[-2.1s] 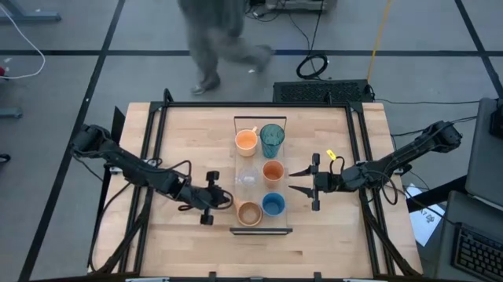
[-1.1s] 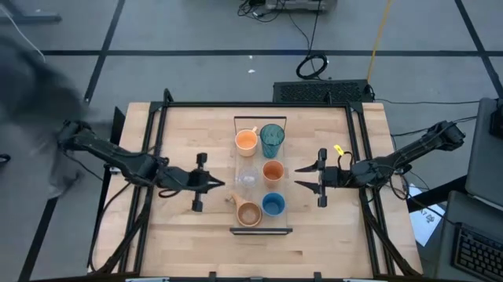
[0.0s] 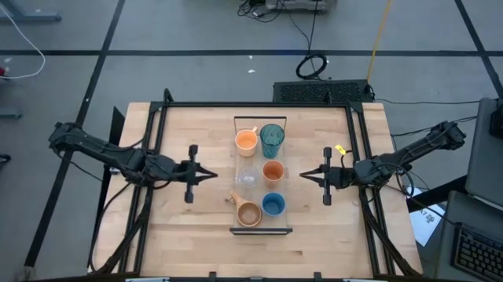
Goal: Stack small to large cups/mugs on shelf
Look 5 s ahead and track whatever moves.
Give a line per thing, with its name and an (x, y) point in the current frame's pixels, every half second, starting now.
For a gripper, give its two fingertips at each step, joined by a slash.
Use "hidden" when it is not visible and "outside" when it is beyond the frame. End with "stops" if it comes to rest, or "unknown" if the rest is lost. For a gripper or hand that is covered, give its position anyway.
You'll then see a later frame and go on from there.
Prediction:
robot's left gripper: (218, 175)/(218, 176) (212, 173)/(212, 173) (206, 171)/(206, 172) (206, 165)/(206, 165) (207, 168)/(207, 168) (203, 169)/(203, 169) (200, 171)/(200, 171) (199, 172)/(199, 172) (198, 168)/(198, 168) stops
robot's right gripper: (300, 175)/(300, 174) (300, 175)/(300, 175) (300, 178)/(300, 178) (302, 176)/(302, 176) (306, 176)/(306, 176) (308, 176)/(308, 176) (308, 176)/(308, 176) (308, 176)/(308, 176) (309, 175)/(309, 175) (315, 175)/(315, 175) (314, 170)/(314, 170)

